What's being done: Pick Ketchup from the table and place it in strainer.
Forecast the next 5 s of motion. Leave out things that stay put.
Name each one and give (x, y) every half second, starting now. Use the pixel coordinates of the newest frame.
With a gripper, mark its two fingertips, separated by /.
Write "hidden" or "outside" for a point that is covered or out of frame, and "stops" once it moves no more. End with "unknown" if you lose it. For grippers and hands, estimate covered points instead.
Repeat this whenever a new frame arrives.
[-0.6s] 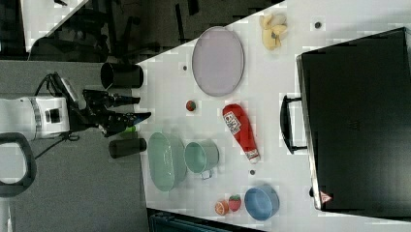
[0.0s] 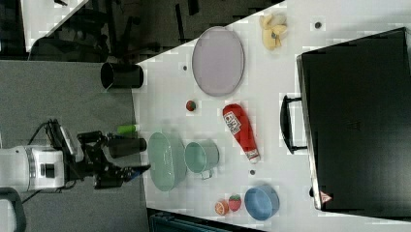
red ketchup bottle: (240, 131) (240, 131) (240, 131) (239, 131) (238, 131) (223, 131) (183, 133) (143, 134) (136, 147) (135, 158) (149, 159)
black robot gripper: (150, 167)/(130, 142) (183, 147)/(166, 132) (215, 127)/(202, 123) (233, 121)/(222, 121) (243, 125)/(232, 125) (235, 128)/(225, 127) (196, 129)/(186, 129) (157, 130)/(147, 130) (149, 145)/(140, 144) (146, 158)/(138, 157) (155, 159)/(147, 156)

